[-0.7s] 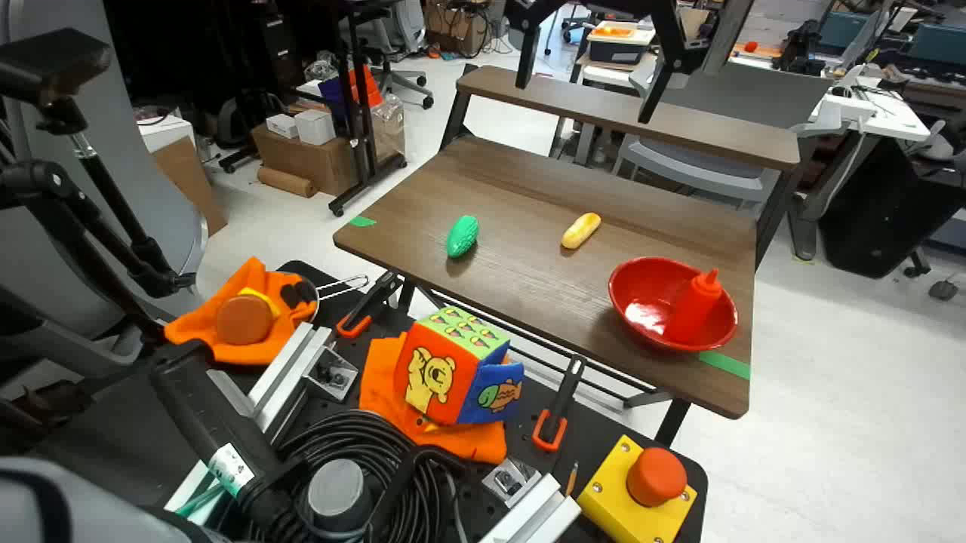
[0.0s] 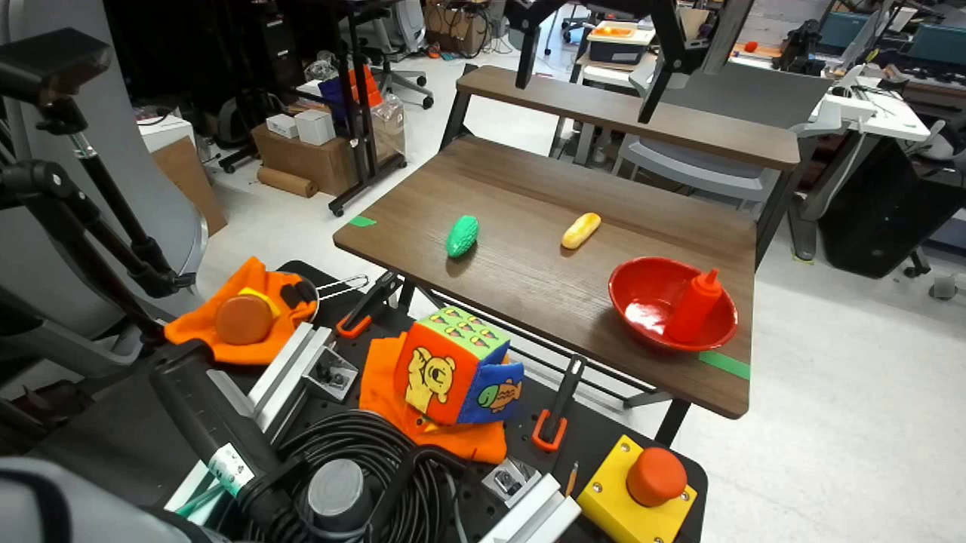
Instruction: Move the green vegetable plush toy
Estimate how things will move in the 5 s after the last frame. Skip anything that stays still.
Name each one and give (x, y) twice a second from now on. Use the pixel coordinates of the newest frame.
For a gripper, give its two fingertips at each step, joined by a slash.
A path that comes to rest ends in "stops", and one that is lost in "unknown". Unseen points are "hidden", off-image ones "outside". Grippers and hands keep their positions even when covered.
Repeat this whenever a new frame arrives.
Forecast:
green vegetable plush toy: (462, 235) (462, 235) (462, 235) (461, 235) (460, 235) (462, 225) (471, 196) (480, 167) (484, 158) (480, 173) (475, 175)
robot gripper: (521, 86)/(643, 121) (472, 133)/(572, 155) (423, 180)/(501, 189) (425, 201)/(490, 209) (428, 222)/(478, 230) (435, 227)/(474, 235) (449, 199)/(483, 206) (464, 171)/(493, 177) (471, 162)/(496, 167) (463, 174)/(492, 179) (450, 170)/(488, 178)

